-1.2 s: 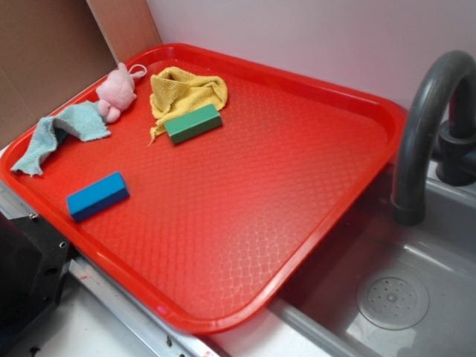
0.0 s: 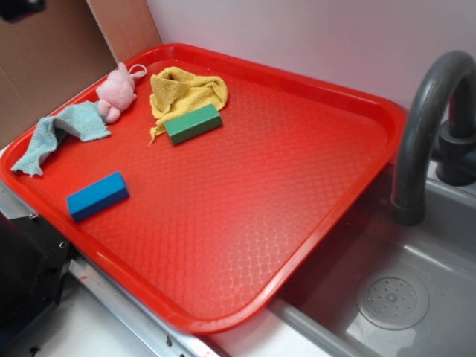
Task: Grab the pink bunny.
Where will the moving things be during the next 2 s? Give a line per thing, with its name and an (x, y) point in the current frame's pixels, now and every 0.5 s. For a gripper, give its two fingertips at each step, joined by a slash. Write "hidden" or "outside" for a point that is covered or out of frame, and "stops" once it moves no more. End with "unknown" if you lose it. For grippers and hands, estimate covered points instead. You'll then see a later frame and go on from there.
robot's right gripper: outside/(34, 6) (34, 39)/(85, 21) (72, 68)/(118, 54) (119, 94)/(158, 82) (111, 89)/(143, 78)

